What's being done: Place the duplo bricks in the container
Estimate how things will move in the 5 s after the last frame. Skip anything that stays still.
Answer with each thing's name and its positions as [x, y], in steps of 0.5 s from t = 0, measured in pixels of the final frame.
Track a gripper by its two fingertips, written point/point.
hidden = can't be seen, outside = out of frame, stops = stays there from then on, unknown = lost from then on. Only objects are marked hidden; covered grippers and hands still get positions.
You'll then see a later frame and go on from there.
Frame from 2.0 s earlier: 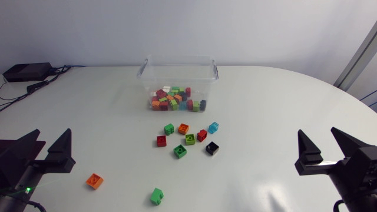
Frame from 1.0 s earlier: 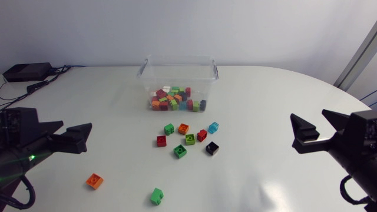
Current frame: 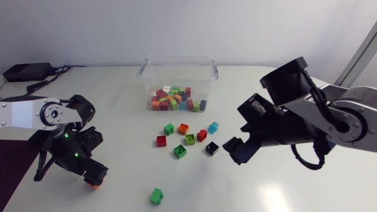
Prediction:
orange duplo brick: [94, 181] [94, 182] [94, 182] [93, 171] [93, 150] [92, 142] [94, 131] [115, 96] hidden hidden [181, 98]
robot's left gripper: [83, 176]/[101, 187] [92, 180]/[103, 187] [91, 185]/[99, 191] [90, 176]/[97, 180] [92, 152]/[99, 155] [89, 146]/[97, 149] [90, 140]/[98, 143] [110, 98]/[118, 101] [142, 75]/[150, 77] [158, 63]/[166, 64] [135, 56]/[156, 59]
robot's right gripper: [223, 151]/[242, 133] [202, 174]/[218, 151] [184, 186]/[198, 160] [163, 205]/[177, 175] outside/[167, 184] [155, 211]/[166, 189] [156, 202]/[161, 192] [170, 161]/[177, 152] [189, 113]/[196, 108] [193, 87]/[201, 84] [193, 69]/[200, 67]

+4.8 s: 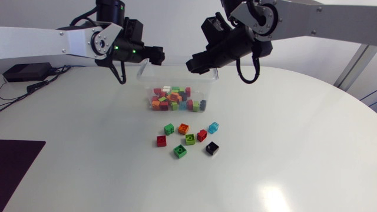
orange duplo brick: [174, 97] [191, 101] stops
red duplo brick: [161, 141] [161, 141] [161, 141] [161, 141] [161, 141] [162, 141] [159, 135] [156, 102] [162, 74] [165, 82] [168, 89]
black duplo brick: [212, 148] [212, 148] [212, 148] [212, 148] hidden hidden hidden [213, 145] [214, 140] hidden hidden
robot's left gripper: [148, 57]/[166, 60] [136, 84]/[156, 94] [153, 129]/[161, 150] [158, 129]/[160, 149] [162, 133]/[163, 147] [163, 141]/[163, 148] [160, 144]/[160, 151] [155, 106]/[157, 113] [163, 58]/[169, 62] [161, 59]/[171, 63] [135, 56]/[155, 65]
robot's right gripper: [191, 73]/[199, 71] [191, 65]/[198, 64] [186, 67]/[204, 63] [205, 84]/[227, 76] [204, 140]/[223, 126] [206, 160]/[221, 145] [208, 155]/[220, 142] [209, 153]/[214, 147] [213, 133]/[218, 128] [209, 100]/[216, 96] [200, 77]/[207, 75]

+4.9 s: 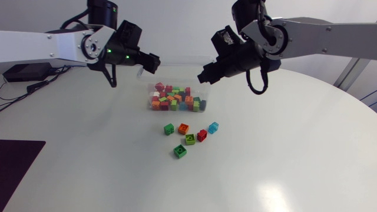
green duplo brick: [169, 129] hidden hidden hidden [169, 129] hidden [166, 118] hidden hidden hidden [181, 91]
translucent blue duplo brick: [213, 128] [213, 128] [213, 128] [213, 128] [213, 128] [213, 128] [213, 128] hidden hidden hidden [202, 69]
robot's left gripper: [142, 57]/[161, 66] [139, 86]/[156, 100] [152, 114]/[165, 130] [164, 118]/[175, 134] [165, 122]/[172, 133] [169, 130]/[171, 135] [165, 115]/[168, 119] [166, 83]/[170, 87] [165, 54]/[170, 56] [162, 57]/[171, 61] [145, 64]/[164, 73]
robot's right gripper: [202, 80]/[209, 77] [193, 68]/[200, 66] [181, 72]/[195, 68] [192, 61]/[213, 54] [215, 97]/[235, 88] [210, 126]/[227, 116] [208, 132]/[222, 121] [210, 133]/[218, 127] [212, 123]/[217, 119] [209, 99]/[215, 94] [200, 69]/[206, 66]

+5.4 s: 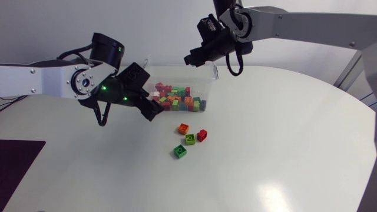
translucent blue duplo brick: [192, 62] [188, 89] [193, 93] stops
green duplo brick: [180, 151] [180, 151] [180, 151] hidden hidden [174, 143] [167, 109] [161, 65] [161, 56] [161, 47] [172, 95]
red duplo brick: [202, 135] [202, 135] [202, 135] [202, 135] [202, 135] [202, 135] [202, 135] [202, 135] hidden hidden [213, 76]
robot's left gripper: [149, 97]/[165, 113] [168, 123]/[181, 143] [169, 143]/[180, 163] [175, 144]/[185, 163] [176, 154]/[179, 161] [171, 147]/[174, 154] [160, 111]/[166, 117] [156, 69]/[163, 73] [158, 53]/[165, 55] [157, 52]/[164, 53] [150, 61]/[167, 65]
robot's right gripper: [190, 65]/[197, 62] [179, 67]/[194, 61] [197, 51]/[219, 45] [219, 78]/[241, 69] [217, 123]/[236, 111] [204, 145]/[218, 132] [197, 141]/[209, 129] [200, 139]/[204, 134] [205, 128]/[210, 123] [210, 110]/[216, 105] [207, 78]/[214, 74]

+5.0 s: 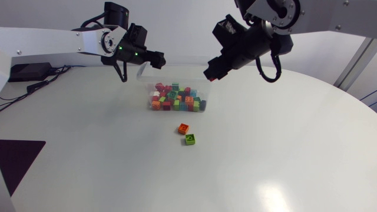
red duplo brick: [213, 76] [203, 47] [194, 48] [191, 55] [189, 74] [188, 95] [188, 95] [188, 95] hidden hidden hidden
orange duplo brick: [183, 128] [183, 128] [183, 128] [183, 128] [183, 128] [183, 128] [183, 129] [181, 132] [167, 100] [154, 68] [141, 40]
robot's left gripper: [150, 61]/[167, 65] [149, 87]/[162, 104] [161, 114]/[166, 135] [172, 123]/[173, 143] [177, 119]/[174, 139] [184, 122]/[179, 140] [186, 125]/[182, 139] [181, 133]/[179, 139] [166, 111]/[166, 118] [151, 69]/[156, 75] [138, 42]/[145, 45]
robot's right gripper: [207, 78]/[214, 74] [197, 49]/[205, 46] [188, 49]/[195, 47] [186, 56]/[193, 54] [182, 64]/[200, 59] [192, 76]/[213, 69] [204, 100]/[225, 90] [205, 118]/[226, 106] [191, 141]/[211, 130] [182, 147]/[202, 137] [182, 143]/[198, 136]

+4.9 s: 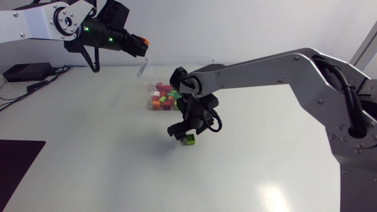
orange duplo brick: [143, 43] [134, 26] hidden hidden hidden [176, 90] stops
lime green duplo brick: [190, 140] [189, 140] [196, 133] [207, 119] [218, 103] [220, 91] [201, 68] [190, 70] [192, 94] [195, 96] [195, 96]
robot's left gripper: [141, 46]/[148, 50] [128, 26]/[136, 28] [141, 22]/[149, 24] [155, 43]/[162, 45] [162, 61]/[168, 63] [157, 49]/[176, 54] [143, 42]/[167, 49] [121, 44]/[148, 51] [102, 50]/[131, 57] [76, 50]/[110, 58] [38, 66]/[77, 74]
robot's right gripper: [181, 144]/[198, 136] [185, 145]/[195, 140] [191, 140]/[198, 137] [203, 123]/[211, 120] [213, 106]/[221, 104] [215, 94]/[223, 93] [195, 64]/[203, 63] [183, 67]/[191, 65] [180, 66]/[199, 62] [220, 57]/[245, 52] [264, 76]/[295, 69]

